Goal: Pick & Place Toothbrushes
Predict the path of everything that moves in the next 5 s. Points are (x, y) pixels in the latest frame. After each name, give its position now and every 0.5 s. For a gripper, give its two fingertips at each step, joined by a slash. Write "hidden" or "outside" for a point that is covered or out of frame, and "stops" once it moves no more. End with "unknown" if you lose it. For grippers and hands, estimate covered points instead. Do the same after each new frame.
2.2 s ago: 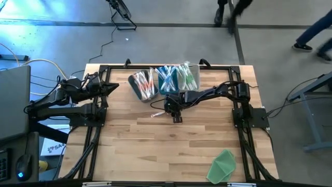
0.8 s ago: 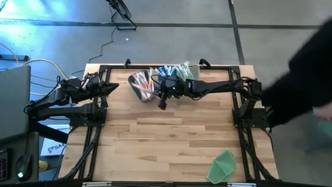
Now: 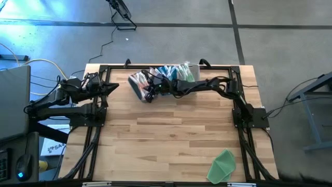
gray bin of orange toothbrushes: (143, 86) (143, 86) (143, 86) (143, 86) (143, 86) (143, 86) (144, 85) (146, 81) stops
robot's left gripper: (119, 84)/(119, 84) (119, 84)/(119, 84) (119, 84)/(119, 84) (119, 84)/(119, 84) (126, 88)/(126, 88) (134, 95)/(134, 95) (136, 95)/(136, 95) (136, 86)/(136, 86) (137, 85)/(137, 85) (149, 95)/(149, 95) (148, 99)/(148, 99)
robot's right gripper: (144, 87)/(144, 87) (144, 87)/(146, 85) (144, 87)/(145, 84) (156, 87)/(156, 87) (172, 90)/(172, 90) (186, 84)/(186, 84) (199, 79)/(199, 79) (201, 80)/(201, 80) stops

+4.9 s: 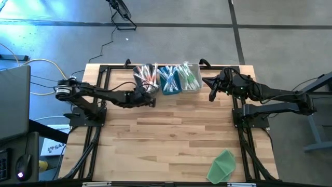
robot's left gripper: (149, 98)/(149, 98) (143, 96)/(143, 96) (151, 97)/(151, 97) (144, 94)/(144, 94) (142, 94)/(142, 94) (146, 94)/(146, 94) (143, 92)/(143, 92) (139, 90)/(139, 90) (157, 94)/(157, 94) (171, 100)/(171, 100) (170, 92)/(170, 92)

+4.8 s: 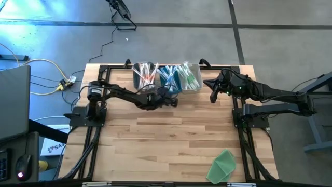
robot's left gripper: (172, 95)/(172, 95) (169, 91)/(169, 91) (174, 85)/(174, 85) (163, 85)/(163, 85) (162, 86)/(162, 86) (153, 90)/(153, 90) (143, 89)/(143, 89) (128, 90)/(128, 90) (119, 91)/(119, 91) (120, 92)/(120, 92) (128, 96)/(128, 96)
robot's right gripper: (204, 81)/(204, 81) (204, 81)/(204, 81) (211, 79)/(211, 79) (220, 78)/(220, 78) (220, 78)/(220, 78) (229, 80)/(229, 80) (241, 78)/(241, 78) (242, 79)/(242, 79) (243, 79)/(243, 79) (243, 78)/(243, 78) (226, 82)/(226, 82)

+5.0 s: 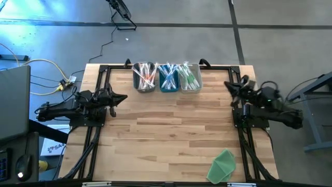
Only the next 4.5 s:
robot's left gripper: (128, 96)/(128, 96) (128, 98)/(128, 98) (128, 98)/(128, 98) (128, 100)/(128, 100) (131, 104)/(131, 104) stops
robot's right gripper: (226, 82)/(226, 82) (213, 89)/(213, 89) (209, 98)/(209, 98) stops

